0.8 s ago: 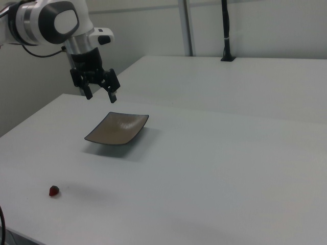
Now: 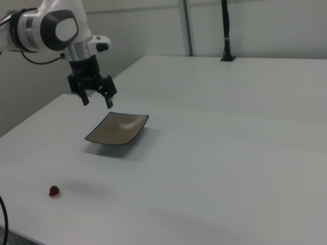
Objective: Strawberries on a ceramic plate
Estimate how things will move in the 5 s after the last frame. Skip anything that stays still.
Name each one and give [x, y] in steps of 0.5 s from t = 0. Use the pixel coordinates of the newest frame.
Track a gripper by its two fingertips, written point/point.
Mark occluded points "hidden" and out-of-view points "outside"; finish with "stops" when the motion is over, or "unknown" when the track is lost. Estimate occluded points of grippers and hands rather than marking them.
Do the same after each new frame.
gripper: [110, 107]/[89, 104] [91, 124]/[69, 123] [75, 141]/[51, 141] [63, 160]/[39, 162] [64, 173]/[40, 176] [63, 181]/[40, 183] [60, 189]/[38, 190] [59, 193]/[42, 195] [54, 194]/[49, 195] [54, 191]/[51, 191] [60, 170]/[56, 171]

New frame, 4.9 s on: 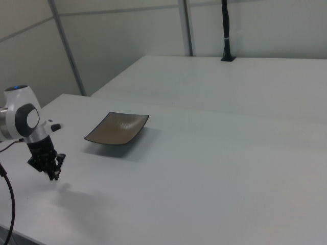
gripper: [57, 179]/[53, 179] [72, 140]/[69, 140] [90, 113]/[86, 112] [107, 119]/[104, 119] [114, 122]/[111, 121] [119, 125]/[113, 124] [124, 122]/[107, 119] [113, 114]/[93, 112] [108, 96]/[88, 94] [104, 96]/[83, 92] [107, 93]/[86, 88]

